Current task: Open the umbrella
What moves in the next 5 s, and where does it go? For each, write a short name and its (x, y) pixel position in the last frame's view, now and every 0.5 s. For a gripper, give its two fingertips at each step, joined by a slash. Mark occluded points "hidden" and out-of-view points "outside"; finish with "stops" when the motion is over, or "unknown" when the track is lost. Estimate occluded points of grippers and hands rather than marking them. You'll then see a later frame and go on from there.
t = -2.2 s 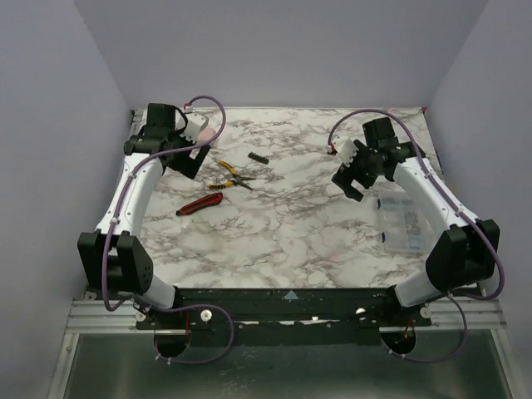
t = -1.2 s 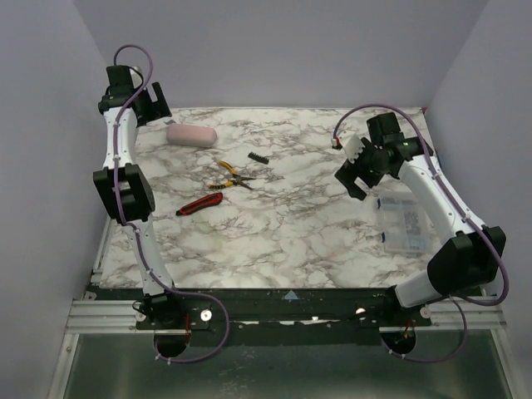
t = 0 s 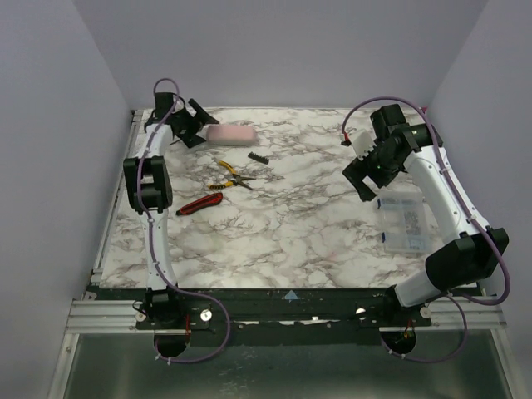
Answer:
pink umbrella case: (230, 135) (271, 133) (271, 133) (272, 133) (279, 134) stops
robot's left gripper: (203, 139)/(215, 122) (239, 141)/(256, 133) (236, 115)/(254, 108) (253, 145)/(268, 135) (259, 141)/(269, 142) (254, 140)/(263, 143) (254, 152)/(262, 153) (252, 128)/(270, 126) (262, 135)/(279, 126) (288, 157)/(294, 154) (241, 124)/(260, 119)
robot's right gripper: (363, 199)/(383, 178) (364, 204)/(385, 183) (363, 206)/(384, 186) (363, 207)/(384, 188) (361, 207)/(383, 189) (361, 208)/(383, 190) (361, 209)/(383, 191) (361, 211)/(383, 193) (361, 211)/(383, 193) (359, 211)/(382, 194) (329, 179)/(346, 168)

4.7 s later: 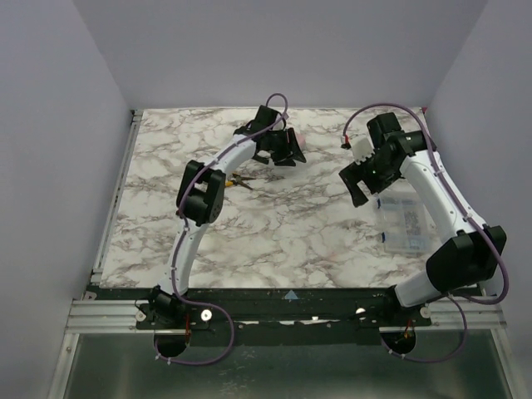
pink umbrella case: (284, 135) (283, 136) (283, 136) (292, 158) (302, 181) (308, 195) (308, 195) (307, 197) (306, 199) (306, 201) (309, 213)
robot's left gripper: (294, 164)/(303, 160) (197, 101)/(219, 99) (168, 135)/(194, 136) (166, 139)/(193, 141) (175, 149)/(199, 148) (199, 166)/(222, 165) (261, 176)/(270, 176) (279, 176)/(288, 176) (271, 178)/(287, 180) (256, 195)/(268, 209) (276, 227)/(280, 237)
robot's right gripper: (355, 205)/(377, 189) (313, 166)/(328, 156) (290, 168)/(300, 160) (296, 167)/(296, 167) (304, 220)/(305, 219) (293, 198)/(300, 184) (325, 203)/(331, 198) (309, 217)/(314, 210) (312, 195)/(321, 183) (311, 186)/(322, 177) (318, 203)/(323, 196)

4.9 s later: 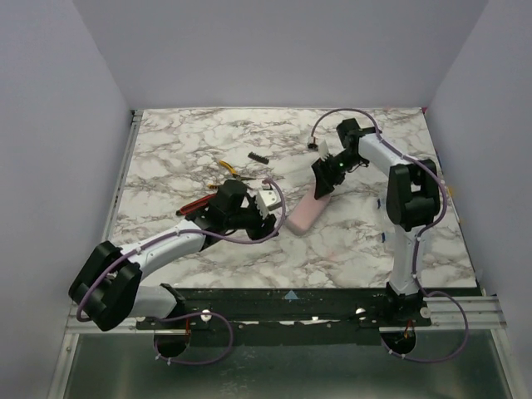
pink umbrella case: (308, 211) (313, 223) (314, 226) (316, 227) (317, 228) (315, 229) (314, 229) (313, 229) (312, 229) (310, 229) (303, 223)
robot's left gripper: (273, 221)/(279, 232) (288, 242)/(289, 248) (288, 237)/(290, 243) (292, 235)/(292, 236) (289, 229)/(289, 230) (287, 229)/(288, 241) (289, 232)/(290, 241) (292, 235)/(292, 244) (294, 237)/(294, 239) (291, 240)/(291, 241) (288, 240)/(288, 240)
robot's right gripper: (316, 198)/(322, 191) (322, 211)/(326, 205) (323, 211)/(327, 205) (325, 212)/(329, 205) (331, 206)/(336, 187) (334, 225)/(325, 200) (330, 235)/(316, 211) (328, 233)/(316, 214) (327, 233)/(316, 215) (326, 230)/(317, 214) (319, 225)/(316, 210)

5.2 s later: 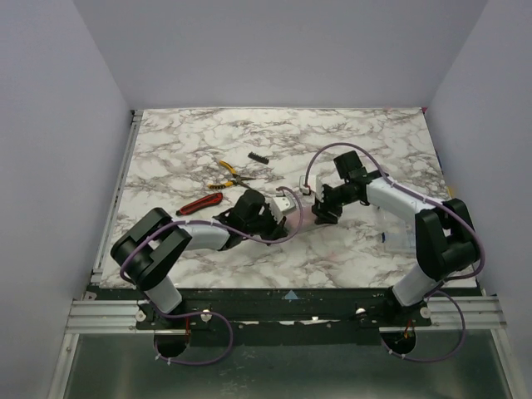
pink umbrella case: (300, 219) (307, 211) (309, 215) (308, 215) (307, 211) (318, 213) (327, 216) (327, 216) (327, 216) (324, 217) (315, 215)
robot's left gripper: (288, 234)/(289, 235) (289, 217)/(289, 217) (288, 210)/(288, 210) (287, 211)/(287, 212) (300, 232)/(300, 232) (301, 233)/(302, 233) (292, 223)/(292, 224) (282, 196)/(297, 219) (277, 208)/(289, 235) (284, 222)/(293, 249) (291, 231)/(294, 246)
robot's right gripper: (317, 221)/(318, 207) (313, 225)/(320, 208) (303, 212)/(316, 204) (298, 210)/(311, 208) (297, 204)/(310, 205) (311, 202)/(325, 206) (324, 205)/(343, 204) (332, 201)/(345, 189) (345, 223)/(339, 194) (334, 236)/(323, 209) (322, 234)/(314, 206)

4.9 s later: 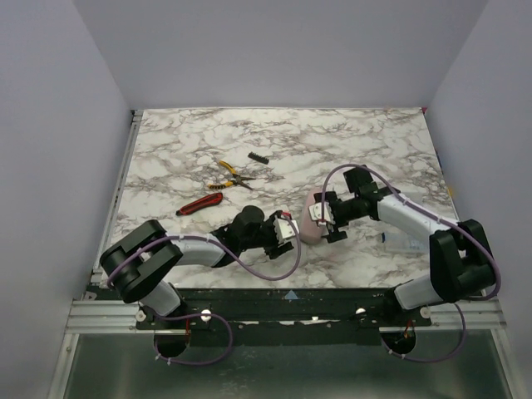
pink umbrella case: (315, 215) (315, 214) (314, 215) (313, 216) (309, 217) (301, 217) (298, 213) (299, 211) (302, 211) (306, 215) (305, 227)
robot's left gripper: (290, 229)/(294, 247) (294, 233)/(298, 247) (297, 236)/(298, 240) (295, 233)/(299, 242) (296, 236)/(296, 236) (293, 241)/(293, 241) (283, 225)/(283, 225) (282, 223)/(283, 223) (283, 228)/(284, 229) (288, 227)/(289, 227) (288, 216)/(288, 216)
robot's right gripper: (322, 236)/(314, 208) (328, 224)/(316, 198) (327, 231)/(314, 205) (322, 232)/(313, 205) (321, 231)/(313, 205) (310, 228)/(309, 202) (315, 233)/(313, 204) (313, 222)/(307, 198) (309, 219)/(308, 198) (311, 228)/(317, 206) (308, 225)/(314, 211)

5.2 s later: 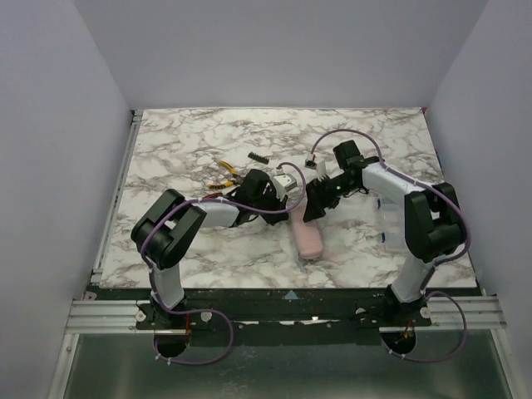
pink umbrella case: (305, 231) (302, 234) (304, 234) (308, 229) (309, 219) (308, 220) stops
robot's left gripper: (288, 217)/(288, 217) (287, 219)/(287, 219) (287, 235)/(287, 236) (291, 240)/(292, 242) (278, 207)/(288, 223) (268, 204)/(279, 219) (255, 195)/(269, 206) (235, 201)/(251, 208) (238, 197)/(253, 204) (239, 195)/(255, 202) (238, 199)/(253, 206)
robot's right gripper: (304, 220)/(314, 211) (303, 221)/(304, 221) (305, 220)/(305, 220) (308, 214)/(309, 214) (309, 208)/(319, 205) (307, 210)/(314, 209) (276, 227)/(283, 217) (274, 234)/(283, 217) (288, 207)/(301, 191) (312, 213)/(327, 206) (300, 225)/(315, 218)

